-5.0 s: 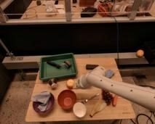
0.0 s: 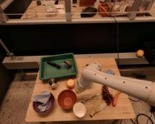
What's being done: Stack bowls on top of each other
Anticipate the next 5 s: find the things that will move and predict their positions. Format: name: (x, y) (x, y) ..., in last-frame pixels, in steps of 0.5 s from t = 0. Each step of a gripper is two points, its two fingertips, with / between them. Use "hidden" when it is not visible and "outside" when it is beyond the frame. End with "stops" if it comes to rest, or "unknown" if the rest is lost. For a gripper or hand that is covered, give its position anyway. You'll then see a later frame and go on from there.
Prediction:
red bowl: (67, 100) (65, 101) (65, 101) (65, 98) (66, 95) (67, 91) (66, 88) (53, 87) (39, 93) (38, 102) (43, 104)
robot's right gripper: (84, 92)/(69, 95) (82, 94)/(67, 97) (80, 94)/(66, 97) (74, 95)/(65, 97) (74, 94)/(71, 95) (76, 91)/(75, 91) (74, 88)/(73, 88) (62, 85)/(61, 85) (49, 89)/(47, 90) (51, 94)/(40, 101) (53, 95)/(39, 103)

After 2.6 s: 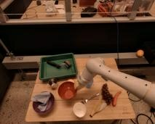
red bowl: (67, 90) (63, 88) (50, 88) (39, 94) (39, 102) (43, 104) stops
robot's right gripper: (76, 91)/(75, 91) (73, 87)/(72, 87) (58, 85)/(57, 86) (49, 89)/(45, 91) (52, 94)/(39, 102) (53, 94)/(39, 103) (54, 93)/(39, 100) stops

